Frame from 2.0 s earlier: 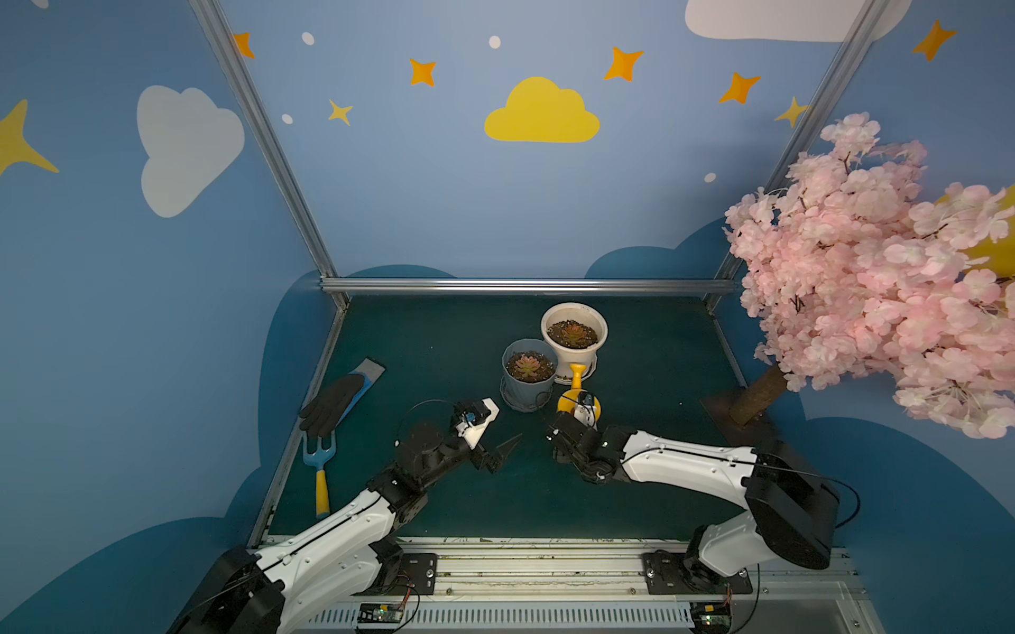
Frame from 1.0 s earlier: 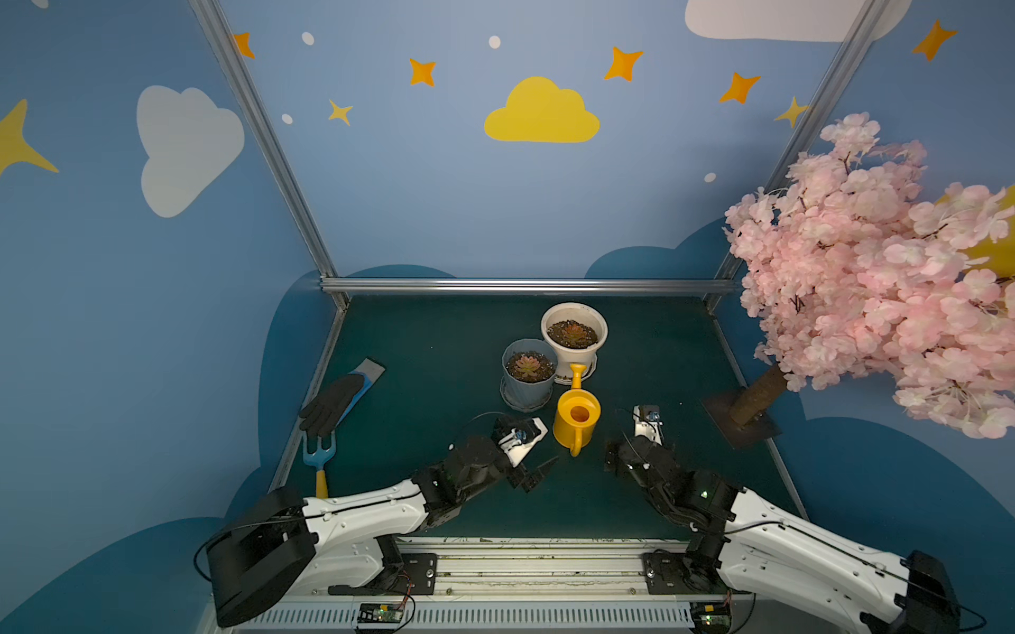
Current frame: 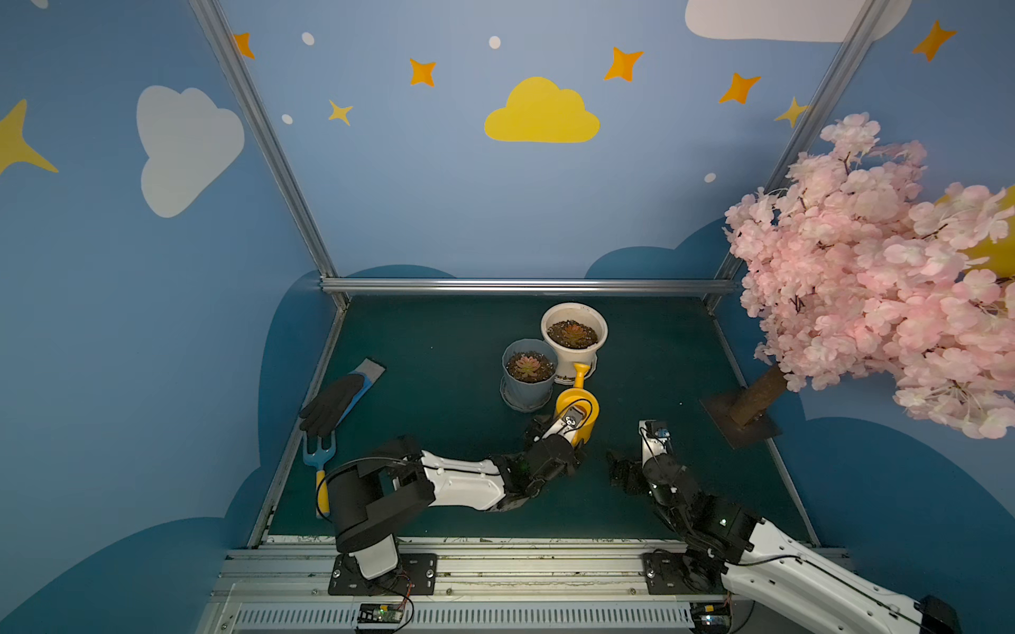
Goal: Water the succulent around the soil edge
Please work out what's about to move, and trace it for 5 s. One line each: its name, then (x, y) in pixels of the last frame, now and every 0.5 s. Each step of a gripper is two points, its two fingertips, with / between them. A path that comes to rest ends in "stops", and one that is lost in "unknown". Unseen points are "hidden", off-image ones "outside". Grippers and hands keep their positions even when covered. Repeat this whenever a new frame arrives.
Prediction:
yellow watering can: (577, 412) (579, 412) (580, 414) (561, 388) (530, 378) (515, 370) (509, 365) hidden hidden hidden (482, 360)
left gripper: (582, 444)/(576, 455) (569, 441)/(566, 449) (560, 444)/(561, 450) (531, 414)/(534, 420) (508, 400)/(513, 406) (498, 385)/(503, 391) (499, 369)/(504, 375) (498, 360)/(503, 367) (497, 356)/(502, 362) stops
right gripper: (607, 453)/(612, 480) (604, 453)/(611, 482) (604, 452)/(611, 482) (593, 444)/(602, 476) (588, 426)/(599, 460) stops

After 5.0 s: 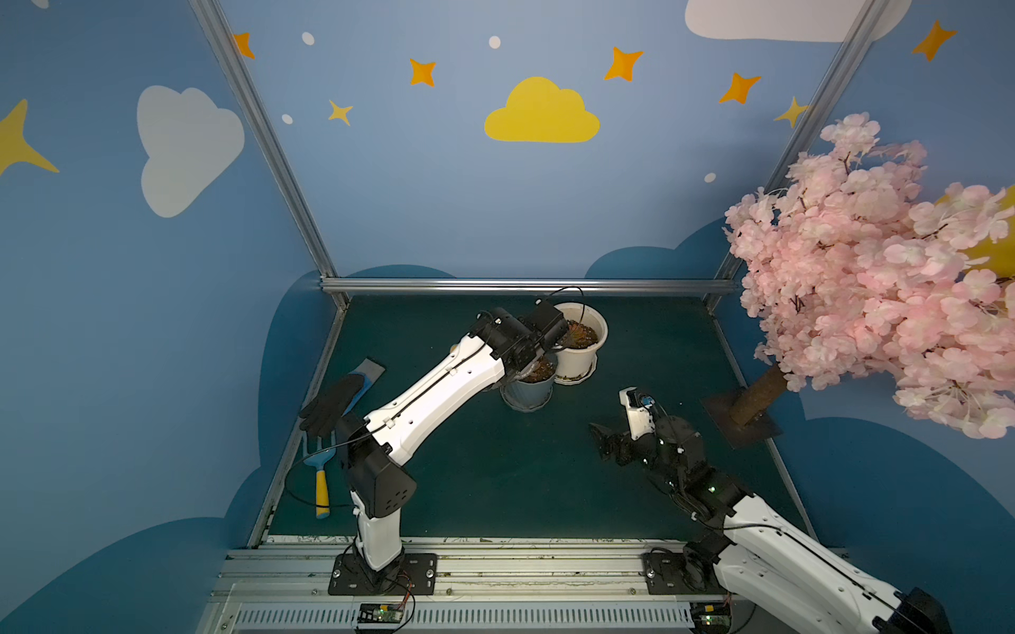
yellow watering can: (482, 360) (479, 360) (480, 365) (482, 369) (485, 373) (490, 374) (499, 373) (506, 371) (510, 370) (511, 363) (510, 358)
left gripper: (493, 350)/(498, 357) (492, 350)/(496, 357) (494, 356)/(499, 362) (497, 359)/(502, 366) (502, 363)/(507, 370) (507, 364)/(512, 371) (515, 363)/(520, 370) (522, 362)/(527, 368) (526, 360)/(531, 366) (527, 353)/(531, 360) (525, 349)/(530, 355)

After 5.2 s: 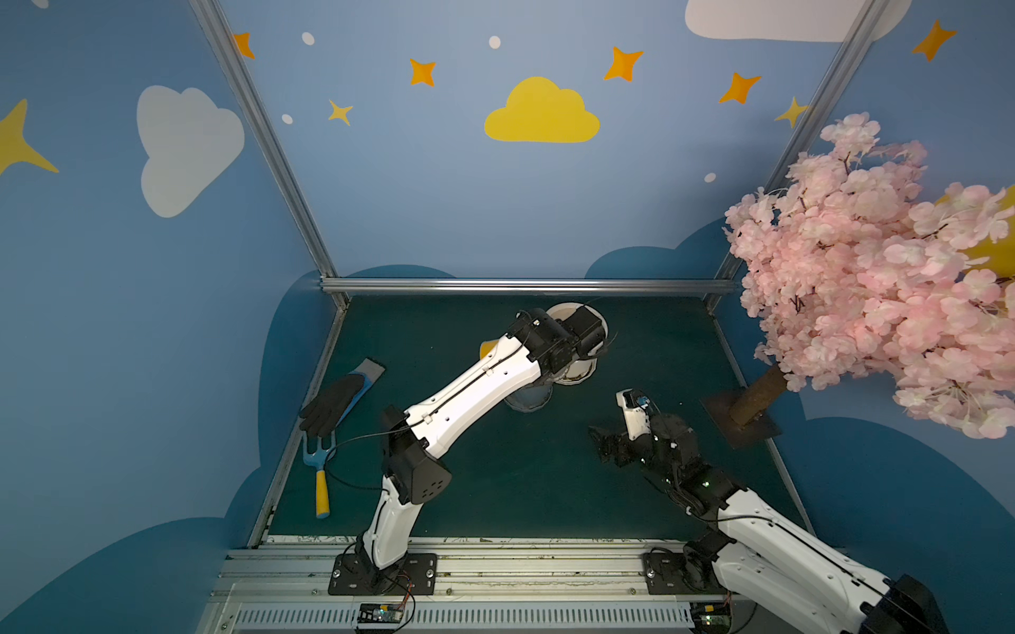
yellow watering can: (509, 357) (506, 353) (502, 352) (497, 352) (493, 353) (491, 352) (489, 351) (484, 356) (481, 362) (483, 367) (490, 371)
left gripper: (525, 347)/(530, 353) (522, 343)/(527, 350) (518, 342)/(523, 348) (515, 341)/(519, 348) (512, 342)/(517, 349) (512, 342)/(517, 349) (512, 343)/(516, 350) (508, 349)/(513, 355) (503, 355)/(508, 362) (505, 361)/(510, 367) (511, 365)/(516, 371)

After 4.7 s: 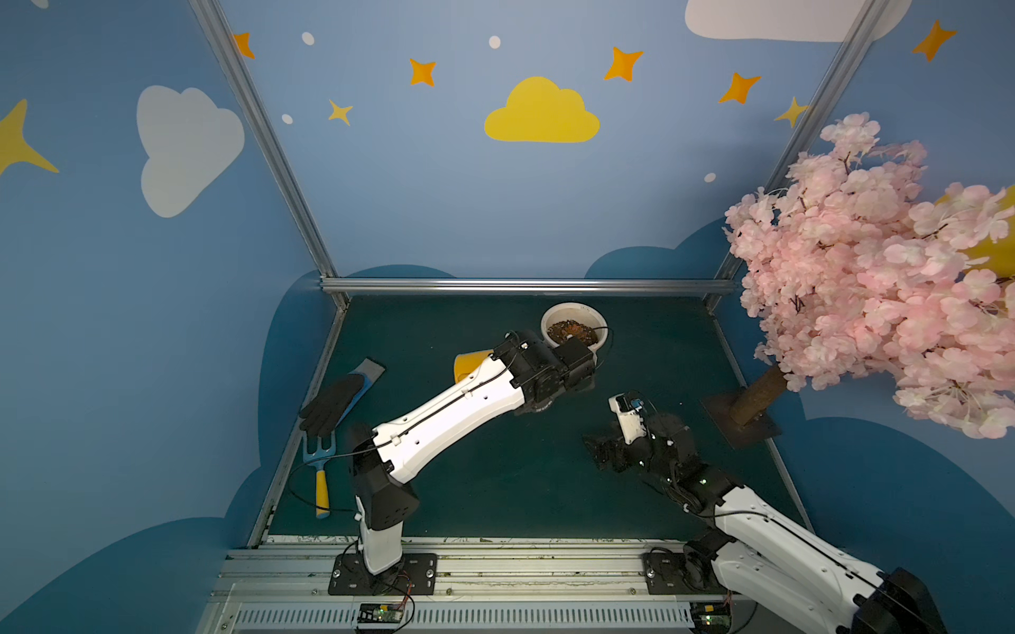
yellow watering can: (485, 369) (493, 372) hidden hidden (506, 363) (530, 374) (547, 417) (556, 435) stops
left gripper: (508, 363)/(512, 369) (514, 366)/(519, 372) (512, 367)/(517, 373) (510, 367)/(515, 374) (497, 376)/(502, 383) (507, 402)/(512, 408) (518, 438)/(522, 445) (530, 446)/(529, 461) (526, 434)/(522, 452) (511, 411)/(506, 431) (460, 366)/(458, 395)
right gripper: (582, 437)/(596, 464) (582, 437)/(596, 464) (582, 437)/(596, 464) (582, 437)/(596, 464) (582, 437)/(596, 464) (582, 437)/(596, 464) (588, 434)/(603, 466) (594, 441)/(607, 474) (604, 429)/(614, 462) (617, 402)/(622, 434) (655, 379)/(653, 403)

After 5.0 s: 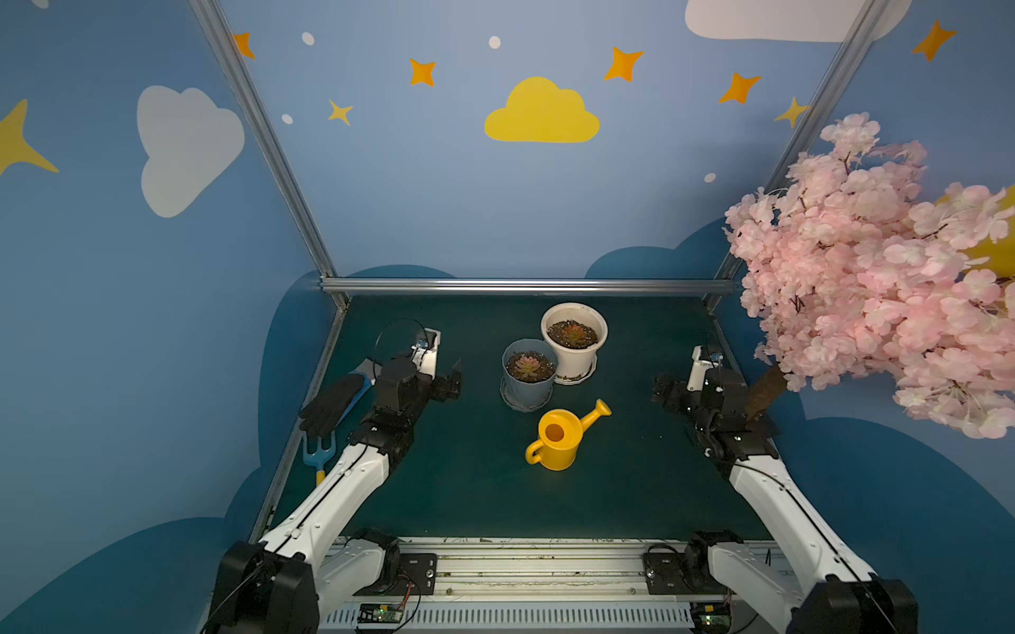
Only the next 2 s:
left gripper: (460, 366)/(458, 395) (436, 382)/(436, 403) (444, 401)/(444, 422) stops
right gripper: (655, 379)/(653, 403) (680, 385)/(672, 404) (669, 393)/(663, 414) (655, 392)/(652, 414) (644, 391)/(644, 414)

